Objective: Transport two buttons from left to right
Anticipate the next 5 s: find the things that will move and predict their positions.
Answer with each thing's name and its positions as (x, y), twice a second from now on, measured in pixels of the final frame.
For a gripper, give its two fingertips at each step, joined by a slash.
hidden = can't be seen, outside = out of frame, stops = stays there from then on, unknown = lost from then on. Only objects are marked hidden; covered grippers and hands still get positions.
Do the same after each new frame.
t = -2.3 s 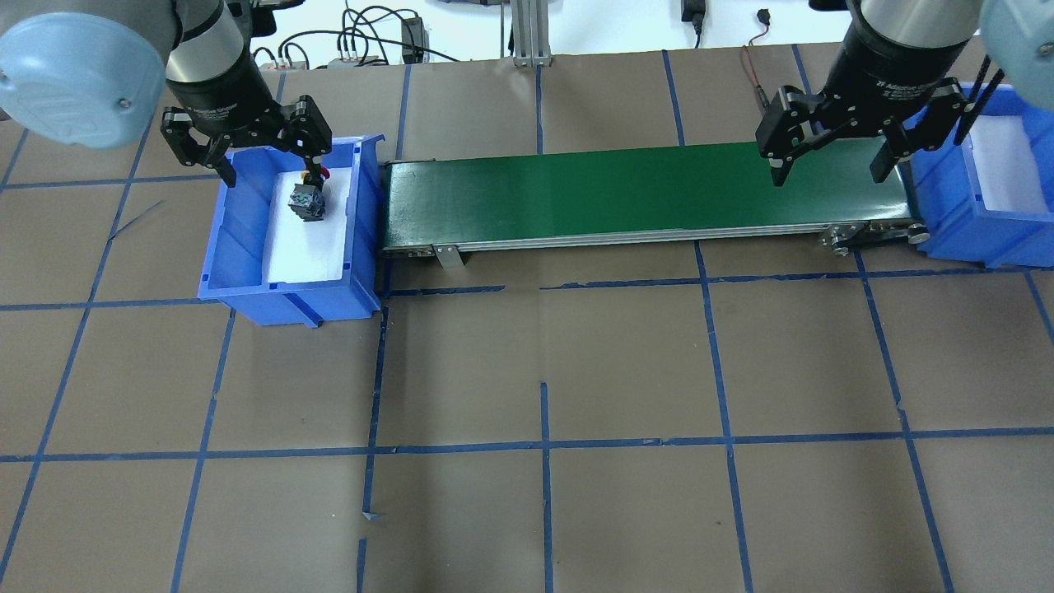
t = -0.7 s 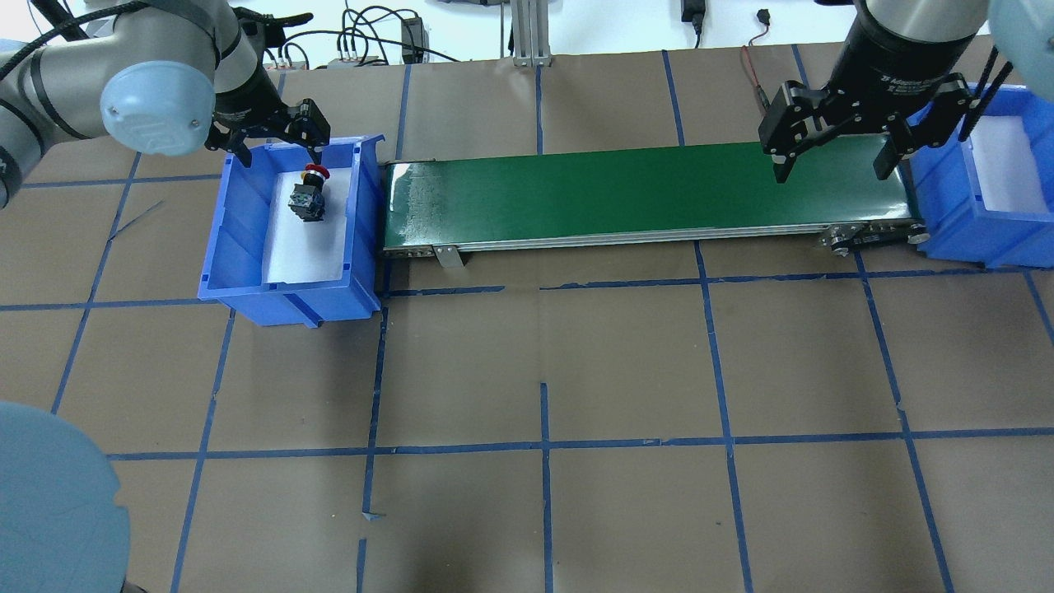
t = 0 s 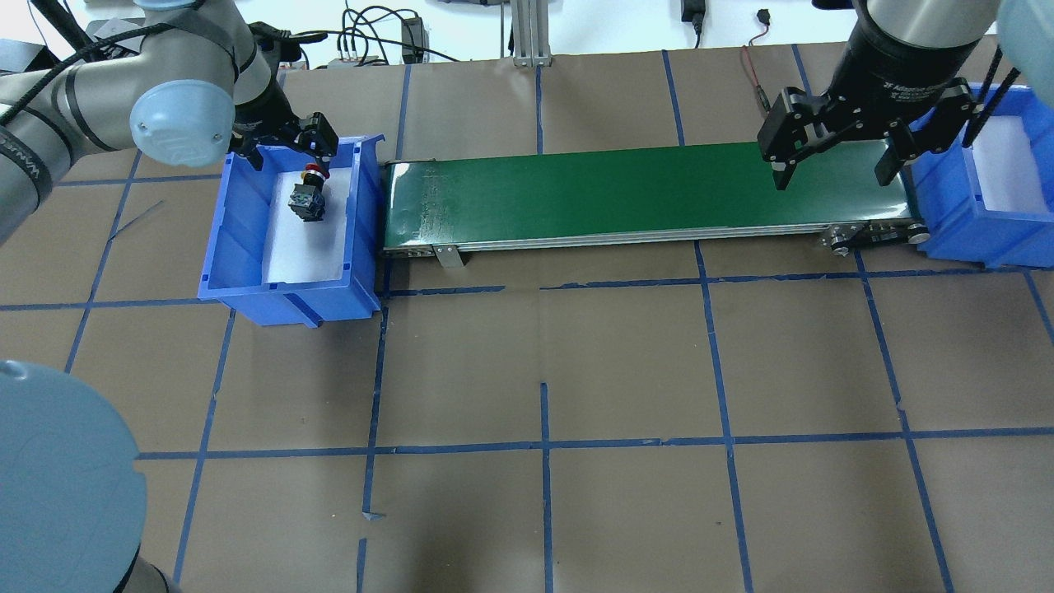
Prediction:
red-capped push button: (308, 194) (308, 194) (308, 194) (308, 194) (308, 194) (308, 194) (308, 194) (305, 190) (293, 179) (286, 162) (329, 155)
robot's left gripper: (264, 166)/(325, 167) (272, 178)/(331, 179) (269, 184)/(327, 185) (275, 187)/(332, 189) (279, 191)/(335, 192) (281, 194)/(336, 195) (287, 198)/(340, 199) (290, 200)/(318, 200) (279, 184)/(304, 184) (268, 168)/(296, 168) (320, 158)/(349, 158)
robot's right gripper: (782, 183)/(876, 179) (782, 188)/(877, 184) (785, 205)/(881, 201) stops

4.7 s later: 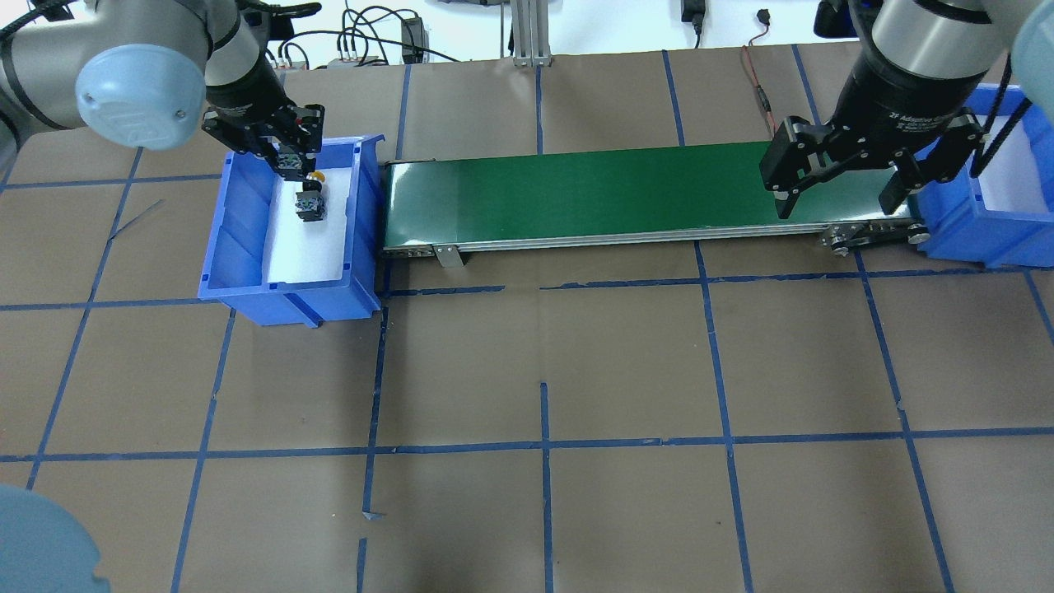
red-capped push button: (292, 158) (354, 154) (399, 167) (441, 184) (455, 184) (464, 183) (472, 183) (479, 183) (489, 183) (496, 182) (506, 181)
robot's left gripper: (283, 166)/(312, 165) (345, 159)/(373, 159) (395, 170)/(422, 171) (376, 167)/(433, 170) (316, 155)/(379, 157) (250, 170)/(316, 167) (256, 177)/(318, 172) (263, 174)/(322, 169) (265, 169)/(323, 165) (275, 172)/(328, 168) (283, 182)/(334, 178)

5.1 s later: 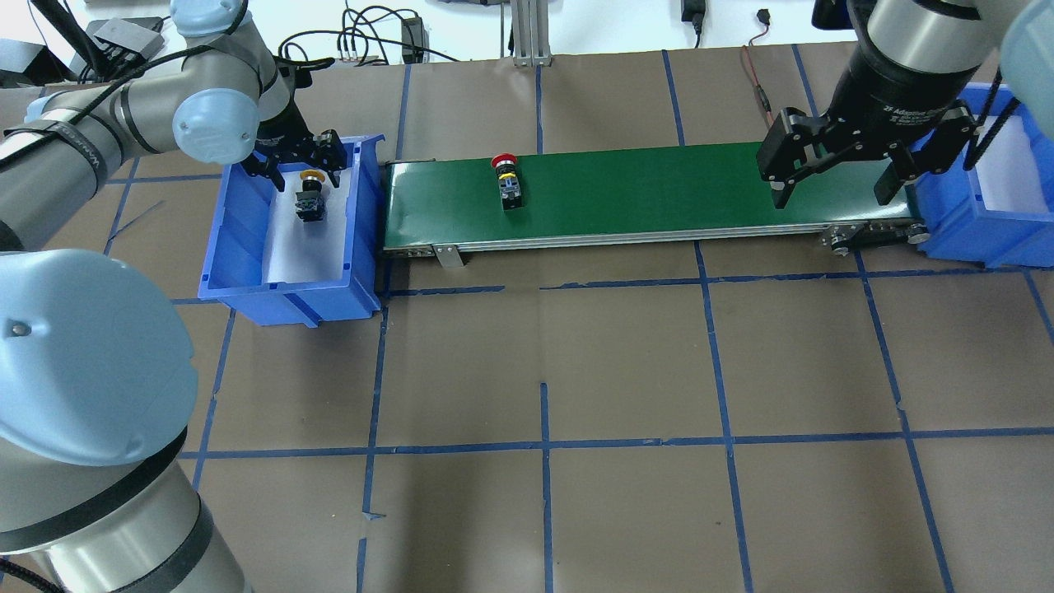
red-capped push button: (509, 181) (517, 181) (525, 180) (533, 180) (543, 180) (551, 179) (560, 179) (569, 178) (579, 178) (588, 178) (598, 178)
yellow-capped push button: (310, 196) (310, 196) (311, 196) (307, 188) (292, 170) (311, 165) (341, 166) (372, 166) (384, 177) (393, 188) (402, 199)
robot's left gripper: (285, 186)/(336, 182) (288, 193)/(338, 188) (291, 198)/(339, 194) (302, 195)/(327, 193) (288, 173)/(314, 171) (274, 156)/(303, 154) (331, 160)/(361, 156) (361, 168)/(389, 165) (380, 174)/(406, 171) (381, 173)/(409, 170) (358, 167)/(419, 162)
robot's right gripper: (780, 202)/(875, 199) (773, 201)/(867, 197) (771, 201)/(865, 197) (771, 201)/(865, 197) (771, 201)/(865, 197) (756, 185)/(847, 183) (677, 168)/(756, 162) (618, 170)/(688, 160) (585, 163)/(649, 152) (576, 172)/(637, 161) (577, 187)/(635, 177)

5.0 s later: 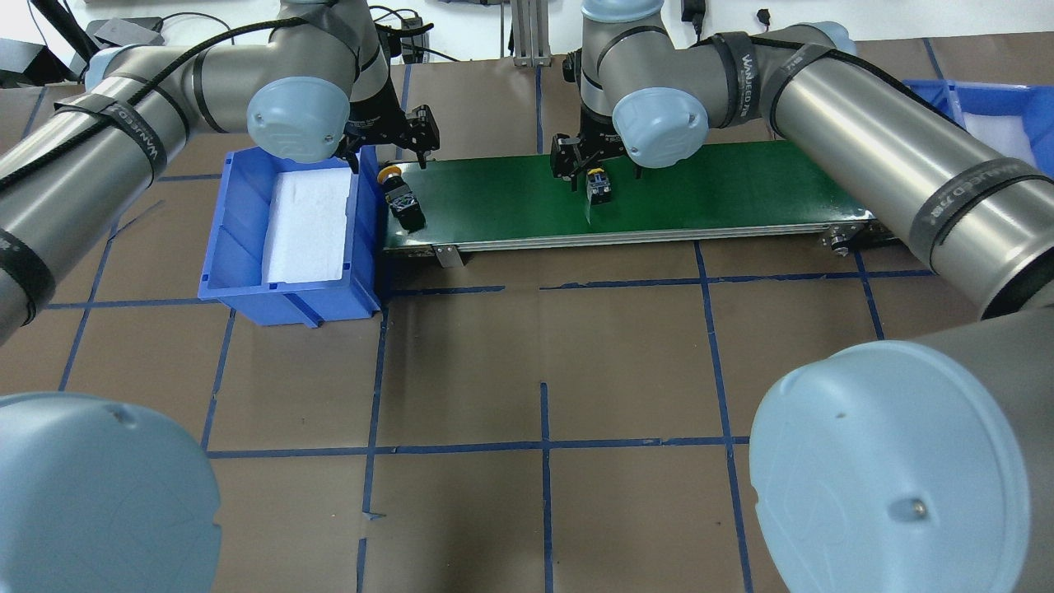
red-capped push button: (598, 178) (607, 178) (646, 159) (706, 127) (815, 104) (929, 104) (1005, 126) (1040, 143) (1024, 154) (1010, 168) (1001, 181)
yellow-capped push button: (402, 199) (409, 199) (420, 197) (428, 195) (436, 194) (444, 192) (453, 192) (462, 190) (471, 189) (480, 189) (489, 189)
robot's left gripper: (358, 167)/(420, 162) (310, 155)/(378, 152) (261, 155)/(340, 152) (211, 160)/(298, 152) (192, 157)/(281, 146) (208, 162)/(294, 151) (217, 170)/(301, 160) (215, 169)/(300, 159) (220, 166)/(305, 154) (226, 163)/(310, 150) (224, 156)/(309, 143)
robot's right gripper: (577, 186)/(635, 176) (585, 193)/(638, 184) (601, 192)/(626, 187) (662, 150)/(683, 146) (810, 116)/(834, 111) (966, 122)/(990, 115) (1052, 151)/outside (1050, 166)/outside (1028, 175)/(1050, 171) (1012, 188)/(1033, 185) (1005, 196)/(1026, 193)

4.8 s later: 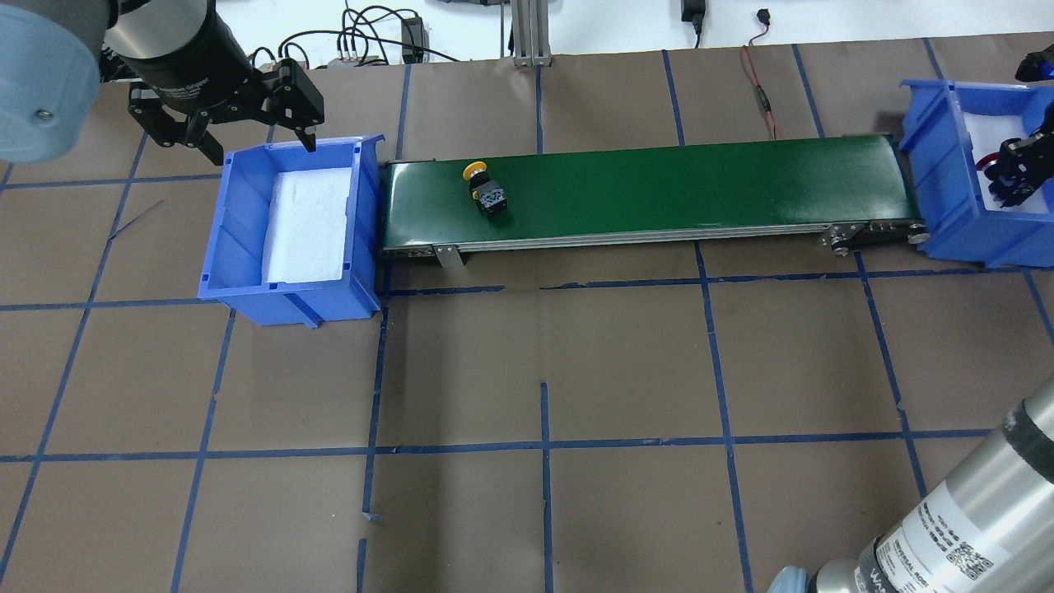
yellow-capped push button: (486, 189) (495, 188) (504, 187) (514, 187) (523, 186) (532, 186) (541, 186) (550, 184) (559, 184) (568, 184) (578, 184)
robot's left gripper: (226, 158)/(310, 145) (226, 158)/(310, 144) (243, 167)/(325, 152) (247, 168)/(328, 152) (252, 171)/(333, 153) (253, 163)/(333, 145) (249, 165)/(331, 147) (257, 170)/(338, 150) (271, 164)/(350, 141) stops
robot's right gripper: (1006, 194)/(1027, 192) (1005, 197)/(1027, 194) (1002, 195)/(1036, 191) (1033, 162)/outside (995, 95)/(1052, 79) (854, 70)/(918, 57) (730, 99)/(794, 92) (654, 131)/(718, 124) (593, 156)/(654, 150) (554, 179)/(612, 168) (560, 184)/(615, 169)

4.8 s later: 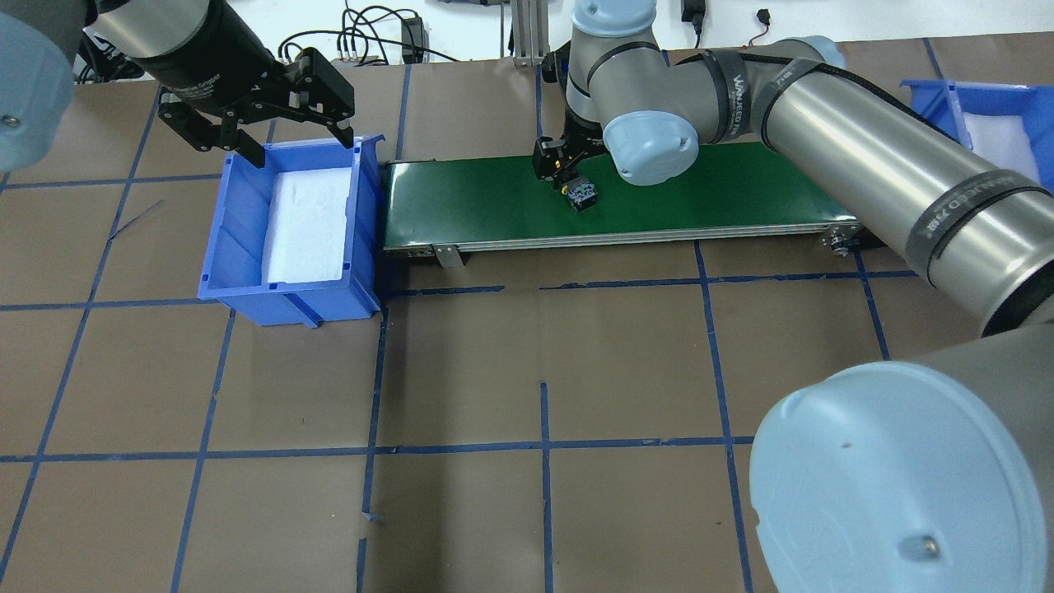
yellow-capped push button: (575, 184) (583, 184) (592, 184) (602, 184) (616, 177) (729, 132) (839, 123) (948, 119) (1052, 115) (1032, 121) (1010, 141)
robot's left gripper: (268, 160)/(349, 141) (270, 165)/(350, 151) (258, 156)/(338, 147) (241, 159)/(324, 152) (232, 163)/(316, 158) (232, 162)/(316, 157) (234, 163)/(317, 158) stops
robot's right gripper: (557, 184)/(614, 170) (560, 186)/(615, 171) (569, 185)/(617, 169) (588, 182)/(610, 175) (604, 173)/(623, 166) (708, 123)/(728, 119) (869, 117)/(891, 112) (1005, 128)/(1029, 122) (1052, 115)/outside (1025, 114)/(1045, 109) (1001, 134)/(1019, 130)

